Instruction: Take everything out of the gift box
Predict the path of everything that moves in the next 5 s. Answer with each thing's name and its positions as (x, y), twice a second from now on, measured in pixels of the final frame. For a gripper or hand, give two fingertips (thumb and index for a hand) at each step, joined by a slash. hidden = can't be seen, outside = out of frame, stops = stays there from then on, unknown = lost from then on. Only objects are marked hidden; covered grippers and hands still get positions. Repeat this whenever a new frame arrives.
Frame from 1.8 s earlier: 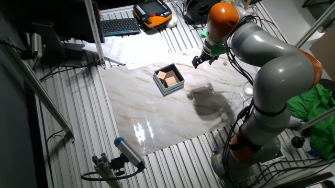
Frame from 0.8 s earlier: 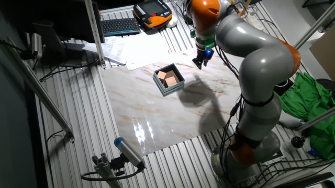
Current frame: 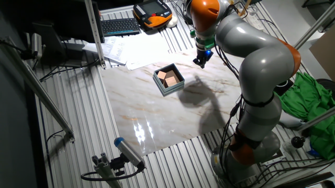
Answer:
gripper: (202, 68)/(202, 68) (202, 68)/(202, 68) (202, 68)/(202, 68) (202, 68)/(202, 68) (202, 68)/(202, 68) (202, 68)/(202, 68) (191, 68)/(196, 66) (179, 72)/(188, 69) (174, 76)/(184, 73) (170, 80)/(181, 78) (170, 81)/(180, 79)

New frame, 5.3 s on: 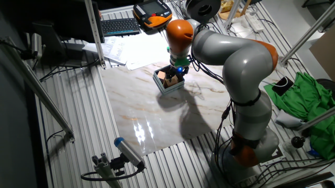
large wooden block: (171, 82) (171, 82) (171, 82) (171, 82) (171, 82) (171, 82) (171, 82) (171, 82) (173, 81) (175, 79) (177, 78)
gripper: (170, 81)/(180, 79) (170, 81)/(180, 79) (170, 81)/(180, 79) (167, 80)/(177, 78) (166, 81)/(176, 79) (166, 83)/(175, 80) (166, 84)/(175, 82) (166, 85)/(174, 82) (167, 82)/(175, 79) (170, 79)/(178, 76) (173, 78)/(180, 75)

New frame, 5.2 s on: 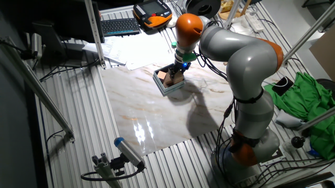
large wooden block: (177, 77) (176, 78) (175, 78) (177, 78) (182, 73) (187, 68) (189, 67) (189, 68) (189, 70) (188, 73) (187, 74)
gripper: (173, 78)/(181, 75) (171, 78)/(179, 76) (170, 79)/(178, 76) (170, 78)/(178, 76) (177, 75)/(185, 72) (184, 68)/(192, 64) (184, 68)/(192, 64) (184, 69)/(192, 66) (185, 71)/(192, 67) (183, 73)/(191, 69) (183, 72)/(191, 69)

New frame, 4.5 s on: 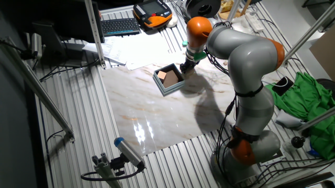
gripper: (183, 73)/(191, 69) (183, 72)/(191, 69) (180, 72)/(189, 68) (175, 71)/(185, 68) (173, 73)/(183, 71) (173, 73)/(183, 71) (174, 74)/(183, 70) (174, 74)/(182, 70) (167, 72)/(176, 69) (164, 75)/(173, 71) (161, 77)/(171, 73)

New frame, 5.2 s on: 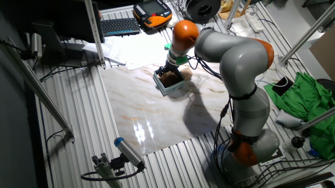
Rubik's cube: hidden hidden hidden (300, 2) (295, 21) (295, 33) (291, 36) (276, 36) (239, 56) (218, 75) (215, 80)
human hand on the left: outside outside outside outside (272, 22)/(265, 21) (254, 34)/(247, 33) (255, 38)/(249, 39) (267, 36)/(259, 40) (244, 55)/(234, 57) (222, 71)/(215, 71) (219, 69)/(211, 70)
human hand on the right: outside outside outside (303, 1)/(296, 5) (298, 19)/(290, 25) (298, 31)/(290, 36) (293, 33)/(286, 40) (285, 33)/(278, 41) (284, 34)/(278, 41) (283, 38)/(279, 43) (282, 39)/(278, 44)

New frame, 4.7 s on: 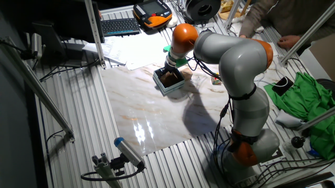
Rubik's cube: (217, 79) (214, 81) (211, 82) stops
human hand on the left: (221, 73)/(214, 73) (217, 67)/(209, 68) (212, 62)/(204, 63) (210, 56)/(202, 58) (233, 46)/(226, 48) (268, 30)/(262, 31) (286, 16)/(281, 16) outside outside outside outside
human hand on the right: (282, 39)/(278, 43) (282, 40)/(279, 44) (282, 41)/(279, 45) (282, 42)/(280, 45) (283, 41)/(280, 45) (282, 36)/(279, 40) (265, 18)/(259, 24) (268, 4)/(264, 7) (263, 0)/(259, 2) (262, 0)/(257, 2) (266, 1)/(260, 4)

